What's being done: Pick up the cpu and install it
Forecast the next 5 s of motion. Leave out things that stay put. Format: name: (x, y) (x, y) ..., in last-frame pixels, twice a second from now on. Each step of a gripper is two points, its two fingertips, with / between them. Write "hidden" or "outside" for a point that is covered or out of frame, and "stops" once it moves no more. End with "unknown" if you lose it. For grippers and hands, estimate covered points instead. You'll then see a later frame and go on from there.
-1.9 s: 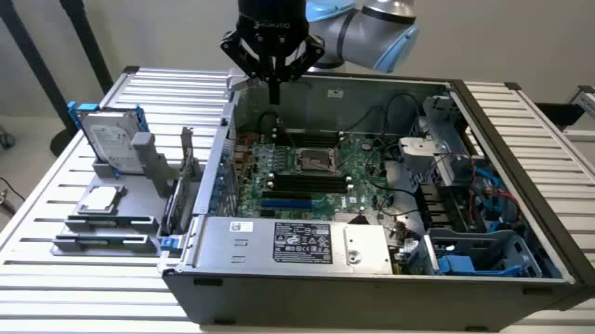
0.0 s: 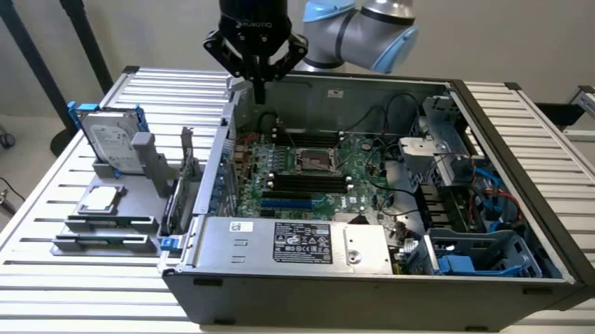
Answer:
gripper: (263, 102)/(263, 102) (247, 102)/(247, 102) (231, 102)/(231, 102) (216, 101)/(215, 101) (200, 101)/(199, 101) (184, 101)/(183, 101) (167, 101)/(167, 101) (151, 101)/(150, 101) (134, 101)/(134, 101) (118, 101)/(117, 101) (101, 101)/(101, 101)

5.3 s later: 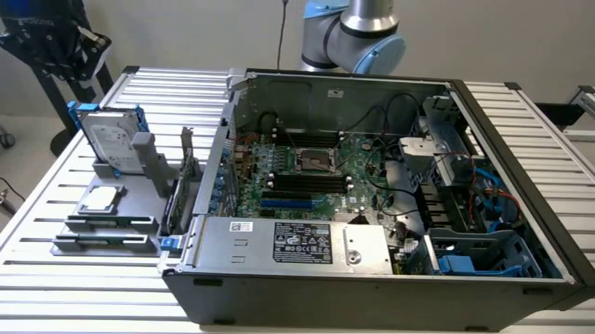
gripper: (91, 102)/(91, 102) (75, 102)/(75, 102) (64, 103)/(64, 103) (64, 103)/(64, 103) (64, 103)/(64, 103) (66, 103)/(62, 103) (72, 104)/(55, 102) (79, 105)/(49, 102) (84, 110)/(50, 107) (87, 114)/(52, 112) (92, 118)/(52, 117)

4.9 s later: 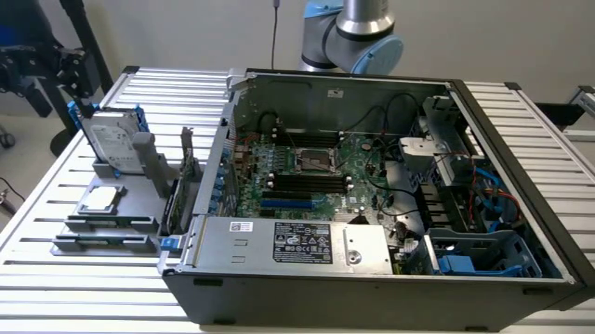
gripper: (91, 117)/(51, 116) (94, 122)/(54, 121) (96, 126)/(56, 127) (98, 132)/(58, 132) (97, 138)/(58, 138) (96, 144)/(57, 144) (96, 149)/(57, 150) (95, 155)/(56, 156) (94, 161)/(56, 162) (95, 167)/(57, 168) (99, 171)/(62, 172)

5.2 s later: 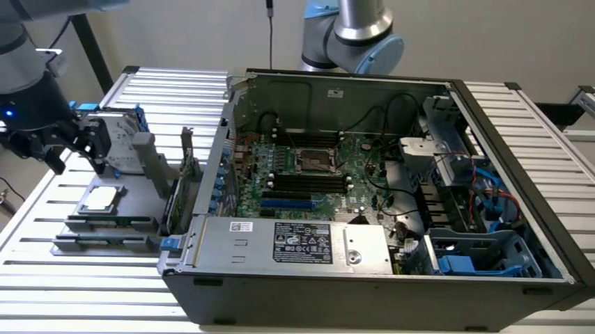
gripper: (102, 173)/(65, 174) (106, 177)/(70, 177) (109, 180)/(73, 181) (111, 184)/(75, 184) (113, 187)/(78, 188) (114, 191)/(80, 191) (116, 194)/(82, 194) (116, 195)/(83, 195) stops

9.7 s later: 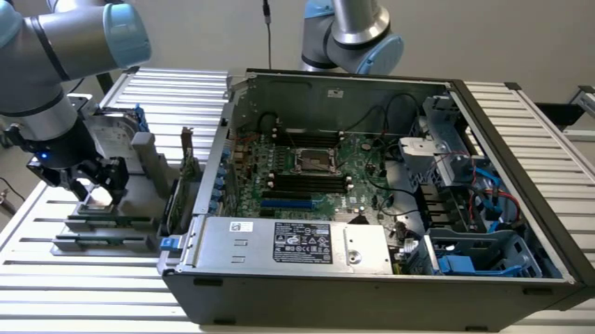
silver square CPU chip: (100, 198) (100, 198) (100, 197) (99, 196) (95, 188) (91, 181) (87, 173) (84, 165) (86, 154) (88, 144) (89, 133)
gripper: (119, 201)/(87, 200) (116, 202)/(90, 201) (116, 202)/(91, 201) (115, 201)/(90, 200) (112, 196)/(86, 195) (107, 188)/(81, 187) (104, 180)/(76, 178) (101, 171)/(73, 169) (100, 161)/(70, 159) (100, 150)/(69, 149) (107, 139)/(75, 138)

